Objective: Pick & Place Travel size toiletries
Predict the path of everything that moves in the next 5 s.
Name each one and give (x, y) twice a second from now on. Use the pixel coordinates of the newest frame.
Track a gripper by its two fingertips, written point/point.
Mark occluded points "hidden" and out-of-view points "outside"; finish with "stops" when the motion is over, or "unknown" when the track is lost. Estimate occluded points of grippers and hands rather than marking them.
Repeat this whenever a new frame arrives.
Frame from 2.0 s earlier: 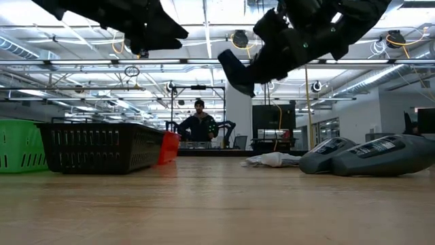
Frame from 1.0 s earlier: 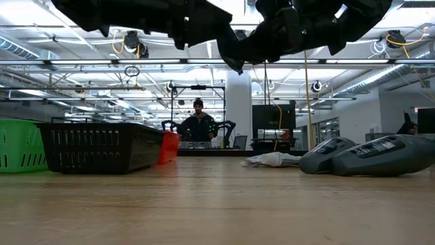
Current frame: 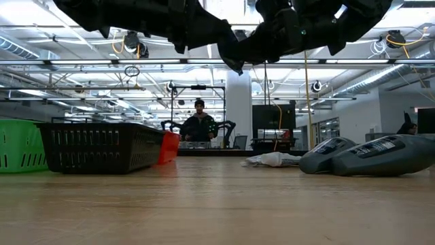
dark blue toiletry tube: (230, 49) (228, 47) (209, 48) (163, 52) (114, 60) (63, 76) (12, 92) (27, 103) (39, 112) hidden hidden
robot's left gripper: (228, 37)/(232, 30) (229, 35)/(231, 31) (218, 19)/(220, 14) (173, 22)/(174, 17) (119, 51)/(120, 46) (53, 70)/(59, 60) (28, 94)/(38, 89) (39, 102)/(48, 97) (40, 105)/(58, 96) (81, 96)/(97, 80) outside
robot's right gripper: (224, 59)/(224, 60) (224, 60)/(224, 60) (230, 62)/(227, 66) (273, 58)/(267, 67) (302, 62)/(298, 71) (311, 67)/(306, 76) (313, 76)/(308, 84) (315, 74)/(309, 83) (315, 74)/(309, 83) (315, 75)/(309, 84) (326, 92)/(316, 102)

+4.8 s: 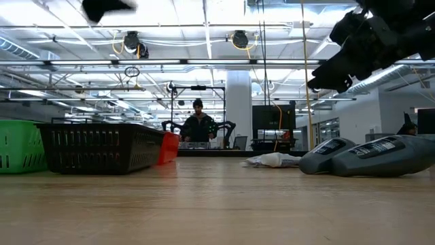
white tube with red end: hidden hidden hidden hidden (311, 71) (303, 43) (295, 17) (295, 17) (282, 17) (258, 16) (198, 47)
robot's left gripper: (139, 10)/outside (151, 10)/outside (161, 31)/(162, 17) (167, 49)/(169, 39) (171, 43)/(174, 31) (211, 12)/outside (263, 10)/outside (289, 17)/outside (293, 11)/(297, 7) (267, 3)/(267, 3) (208, 42)/(208, 42)
robot's right gripper: (314, 79)/(309, 89) (370, 119)/(358, 127) (418, 165)/(398, 166) (417, 172)/(409, 172) (368, 138)/(367, 138) (299, 32)/(299, 33) (291, 27)/(291, 28) (291, 27)/(290, 28) (291, 30)/(290, 31) (299, 63)/(296, 67) (339, 103)/(333, 107)

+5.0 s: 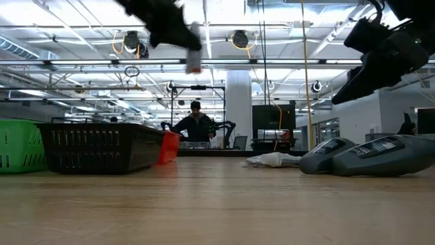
white tube with red end: (194, 50) (148, 81) (150, 105) (153, 122) (156, 126) hidden hidden hidden hidden hidden hidden
white tube with white cap: (283, 160) (283, 160) (283, 160) (283, 160) (283, 160) (283, 160) (282, 160) (281, 157) (282, 158) (285, 159) (288, 152)
robot's left gripper: (203, 47)/(203, 47) (156, 83)/(156, 83) (155, 112)/(157, 111) (158, 121)/(160, 121) (154, 123)/(164, 121) (161, 121)/(177, 115) (200, 95)/(212, 81) (222, 63)/(230, 49) (222, 64)/(228, 52) (220, 67)/(227, 55) (219, 71)/(225, 59)
robot's right gripper: (340, 103)/(334, 107) (347, 102)/(342, 107) (347, 101)/(342, 106) (347, 101)/(342, 106) (347, 101)/(342, 106) (337, 94)/(332, 100) (316, 106)/(308, 110) (295, 154)/(286, 152) (301, 167)/(292, 166) (309, 173)/(302, 172) (321, 180)/(317, 179)

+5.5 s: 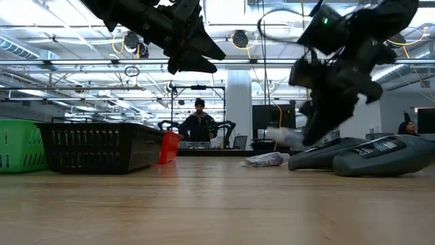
white tube with white cap: (290, 139) (261, 84) (247, 52) (250, 44) (259, 39) (262, 37) (262, 36) (246, 43) (219, 53) (181, 75) (155, 100)
robot's left gripper: (219, 70)/(225, 59) (221, 68)/(227, 57) (224, 67)/(228, 55) (240, 49)/(246, 38) (260, 36)/(267, 22) (260, 38)/(268, 24) (262, 35)/(267, 27) (265, 30)/(265, 29) (246, 32)/(247, 32) (179, 77)/(179, 77) (159, 92)/(159, 92)
robot's right gripper: (307, 153)/(306, 153) (268, 99)/(267, 100) (251, 71)/(250, 72) (252, 67)/(252, 68) (263, 54)/(263, 55) (264, 52)/(263, 53) (264, 52)/(263, 53) (264, 55)/(263, 58) (291, 59)/(288, 69) (321, 71)/(316, 79) (334, 59)/(326, 69)

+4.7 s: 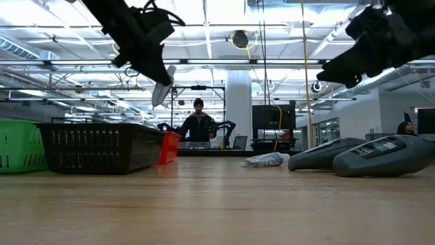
white tube with white cap: (163, 86) (149, 109) (152, 119) hidden hidden hidden hidden hidden hidden hidden hidden
white and purple tube: (264, 161) (264, 161) (264, 161) (264, 161) (264, 161) (264, 161) (264, 161) (266, 161) (262, 112) (278, 64) (284, 46)
robot's left gripper: (171, 84)/(171, 84) (153, 101)/(153, 101) (156, 120)/(158, 120) (154, 121)/(160, 119) (211, 70)/(215, 63) (251, 99)/(265, 88) (253, 164)/(269, 165) (256, 173)/(265, 176) (265, 115)/(266, 115) (293, 43)/(293, 43) (290, 39)/(290, 39)
robot's right gripper: (324, 72)/(318, 81) (337, 55)/(329, 65) (338, 54)/(329, 64) (338, 54)/(329, 64) (338, 54)/(329, 64) (337, 53)/(329, 64) (337, 53)/(329, 64) (337, 53)/(329, 64) (337, 60)/(329, 70) (335, 65)/(327, 75) (322, 40)/(311, 56)

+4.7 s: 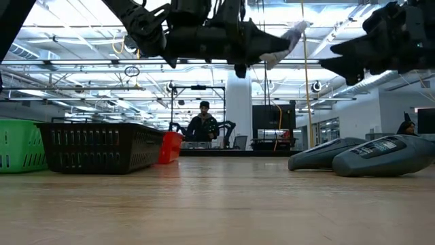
white and purple tube: (285, 46) (284, 46) (283, 46) (245, 59) (206, 71) (162, 108) hidden hidden hidden hidden hidden
gray bottle with black label: (386, 156) (386, 156) (386, 156) (386, 156) (386, 156) (386, 156) (386, 156) (386, 156) (387, 157) (391, 158) (397, 157)
robot's left gripper: (289, 43)/(289, 42) (290, 40)/(290, 40) (290, 45)/(290, 45) (289, 55)/(289, 55) (238, 61)/(238, 61) (165, 111)/(165, 111) (155, 125)/(158, 122) (163, 118)/(173, 110) (195, 64)/(199, 51) (194, 68)/(198, 54) (194, 69)/(198, 55)
robot's right gripper: (332, 56)/(322, 69) (315, 41)/(304, 57) (297, 35)/(285, 53) (290, 39)/(280, 55) (293, 48)/(283, 62) (307, 67)/(300, 78) (308, 66)/(301, 78) (312, 62)/(303, 75) (360, 99)/(339, 107) (419, 157)/(382, 155) outside/(396, 176)

